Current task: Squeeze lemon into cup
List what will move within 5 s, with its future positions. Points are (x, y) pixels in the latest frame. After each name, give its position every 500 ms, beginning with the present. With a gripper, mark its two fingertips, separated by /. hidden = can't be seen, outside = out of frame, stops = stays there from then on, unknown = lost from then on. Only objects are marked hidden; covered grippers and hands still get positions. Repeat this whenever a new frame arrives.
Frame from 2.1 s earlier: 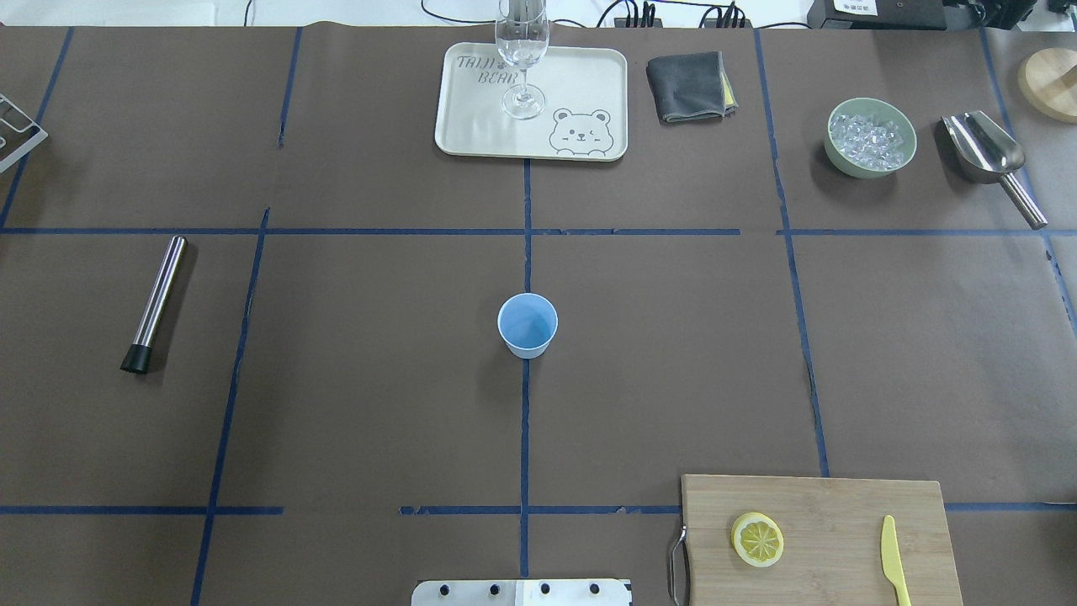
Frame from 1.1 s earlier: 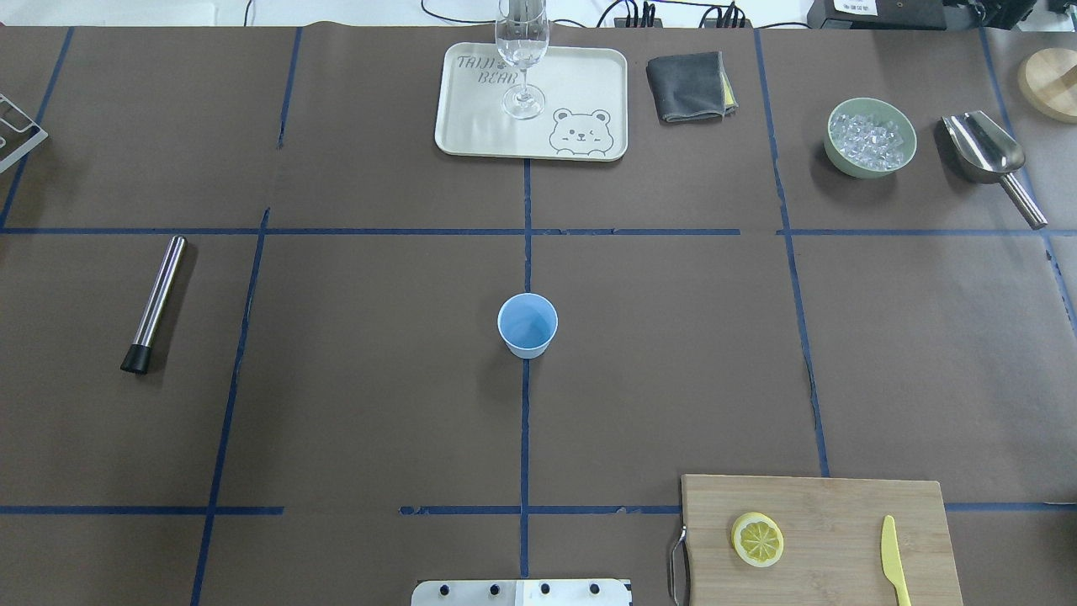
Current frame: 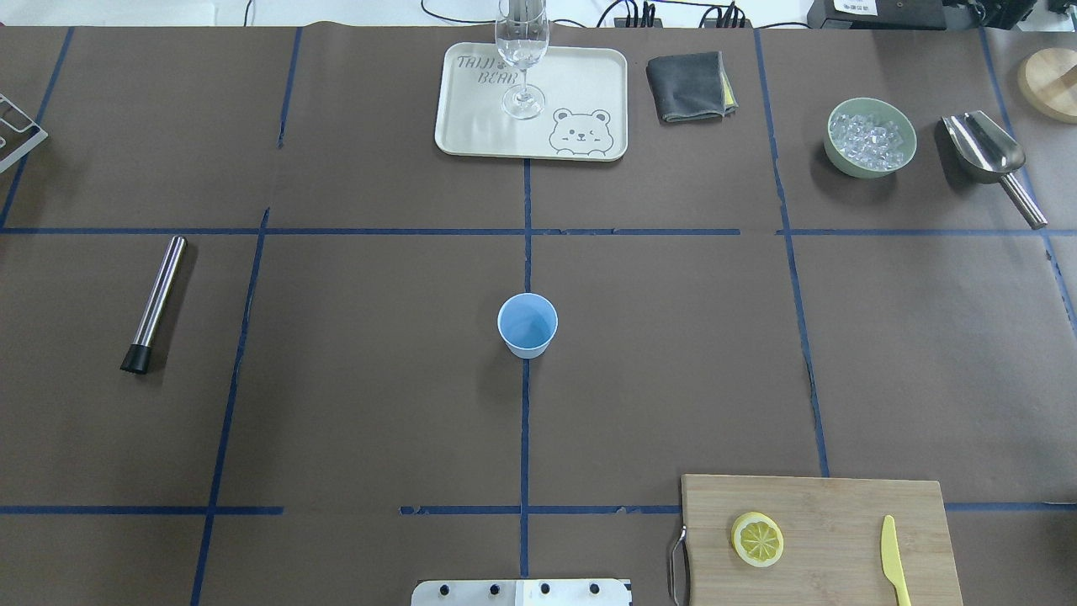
robot's right gripper: outside (992, 265)/(1055, 254) (862, 342)/(929, 334) (780, 431)/(847, 420) (727, 509)/(797, 501) (728, 523)/(796, 516) (726, 525)/(794, 518) (726, 530)/(791, 523) (720, 534)/(782, 527) (723, 535)/(777, 528) (729, 534)/(782, 528)

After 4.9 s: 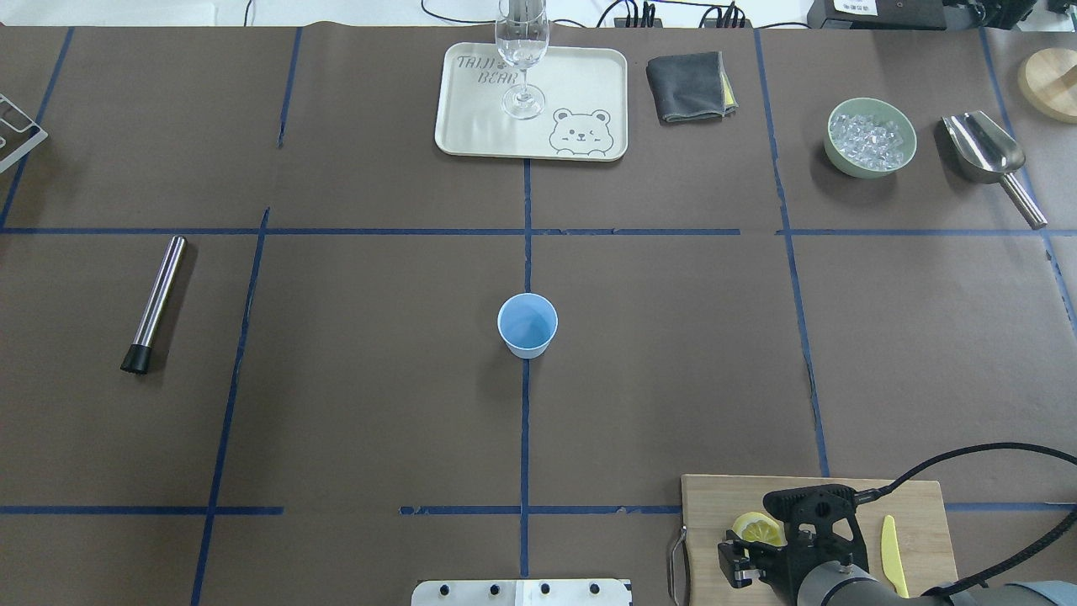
lemon slice: (761, 537) (761, 535) (760, 533) (757, 525) (753, 509) (734, 490) (684, 455) hidden hidden hidden hidden
robot's right gripper: (729, 534)/(782, 528) (730, 535)/(780, 528) (729, 533)/(774, 528) (729, 523)/(771, 518) (726, 507)/(769, 504) (719, 493)/(751, 492) (665, 459)/(696, 459) (597, 394)/(629, 395) (542, 322)/(573, 323) (508, 302)/(538, 304) (506, 308)/(535, 309)

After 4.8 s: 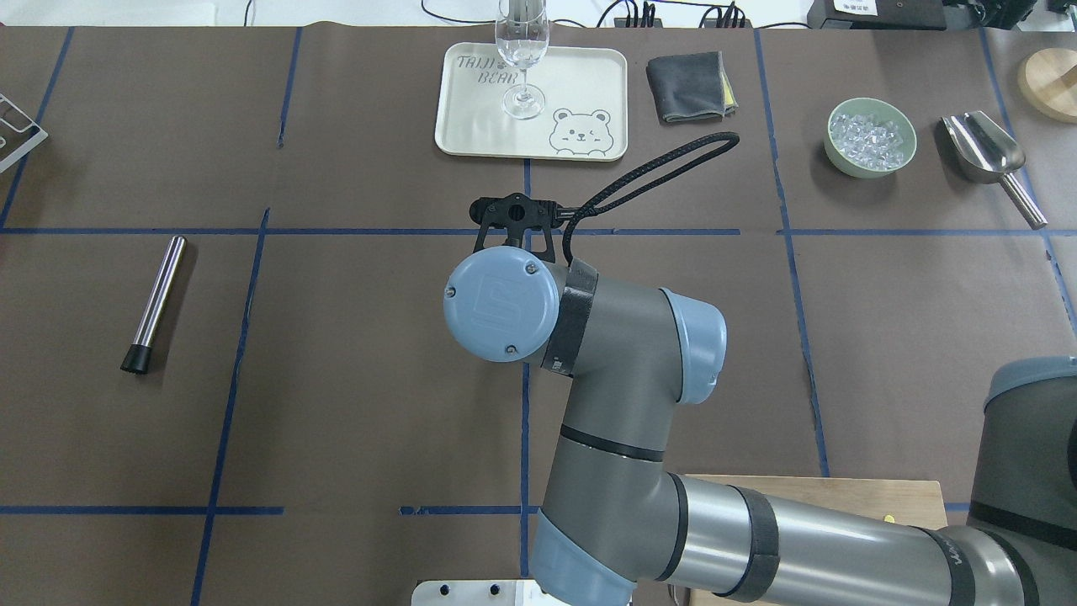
robot's left gripper: outside outside outside outside outside outside outside (11, 165)/(62, 189) (88, 224)/(138, 232) (136, 241)/(173, 246) (150, 238)/(186, 245)
robot's right gripper: (505, 303)/(534, 305) (510, 310)/(536, 311) (488, 306)/(555, 305) (528, 268)/(600, 262) (666, 196)/(734, 177) (844, 169)/(907, 145) (1018, 223)/outside outside outside stops

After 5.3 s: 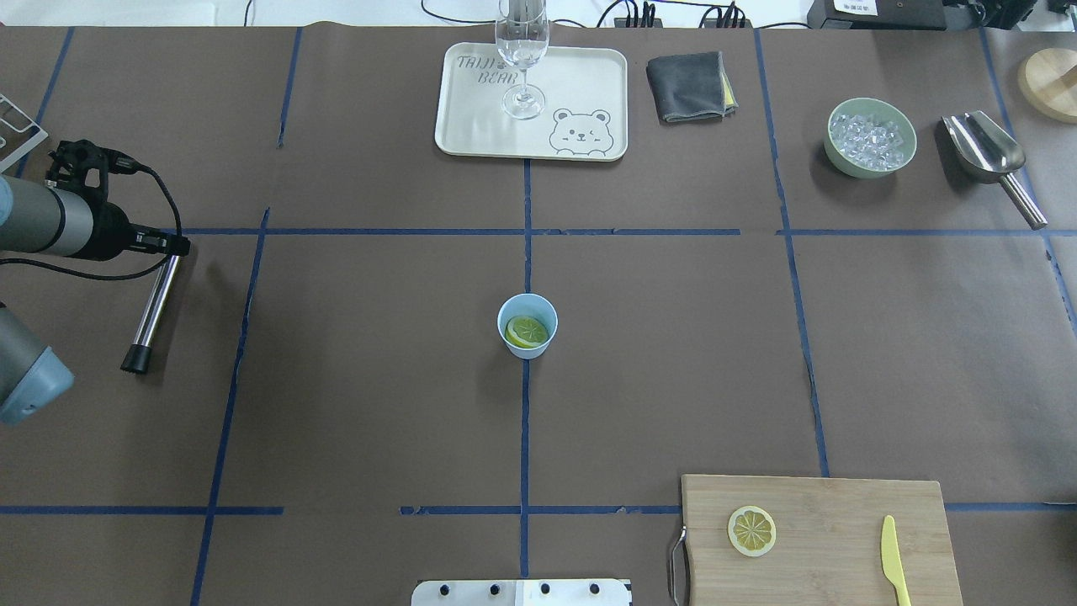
steel muddler with black tip: (156, 305) (156, 305) (157, 303) (168, 286) (222, 224) (305, 192) (388, 213) (471, 234) (540, 255) (539, 281) (538, 291)
robot's left gripper: (154, 241)/(190, 248) (164, 252)/(196, 260) (171, 257)/(191, 262) (187, 243)/(204, 247) (247, 155)/(263, 167) (358, 136)/(371, 152) (488, 162)/(499, 182) (544, 195)/(557, 213) (553, 201)/(567, 218) (554, 233)/(567, 248) (554, 248)/(568, 264)

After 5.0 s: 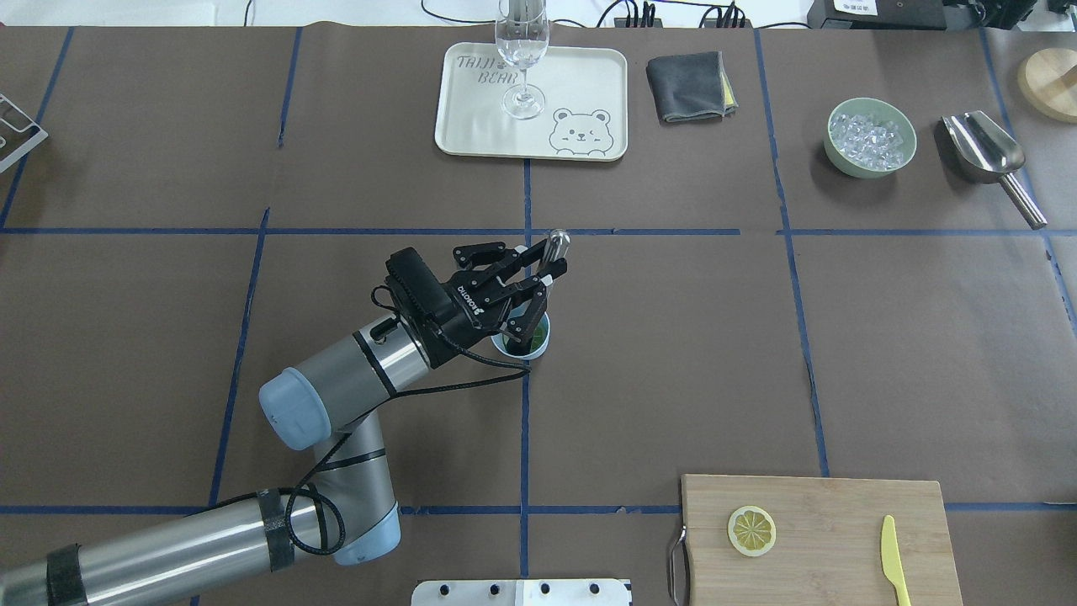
steel muddler with black tip: (538, 291) (547, 273) (547, 212) (476, 166) (311, 170) (201, 222) (175, 262) (154, 286) (158, 304) (165, 315) (167, 318)
robot's left gripper: (554, 247)/(568, 263) (561, 224)/(576, 241) (563, 151)/(581, 167) (506, 96)/(527, 110) (327, 98)/(347, 109) (220, 169)/(240, 176) (184, 213)/(204, 214) (158, 239)/(177, 240) (169, 256)/(188, 257) (177, 267)/(195, 268) (179, 272)/(197, 274)

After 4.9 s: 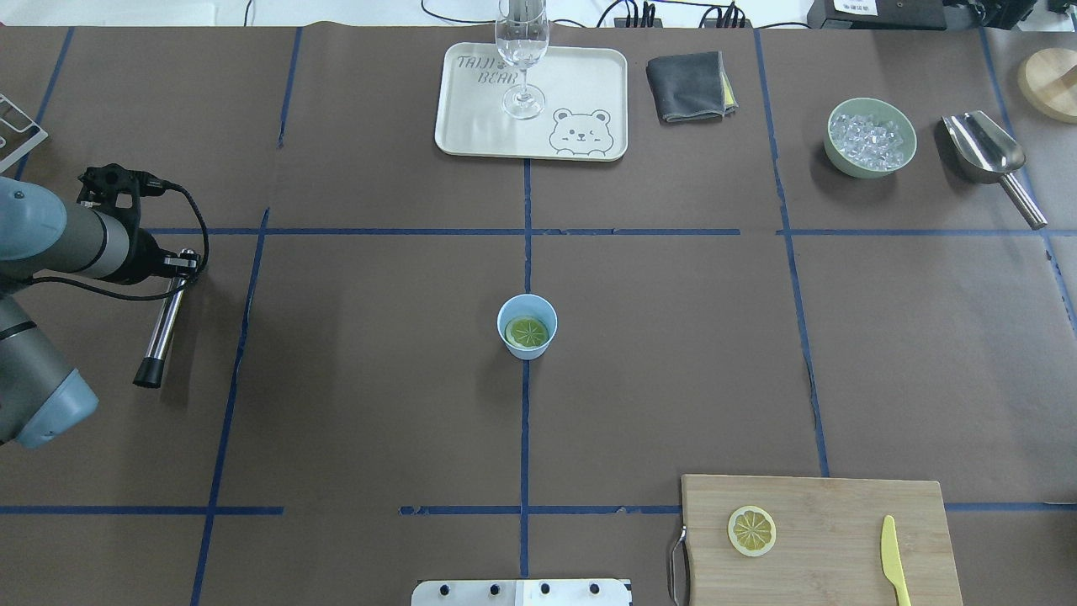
robot's left gripper: (179, 272)/(197, 273) (177, 270)/(197, 273) (157, 262)/(216, 270) (84, 202)/(146, 224) outside outside outside outside outside stops

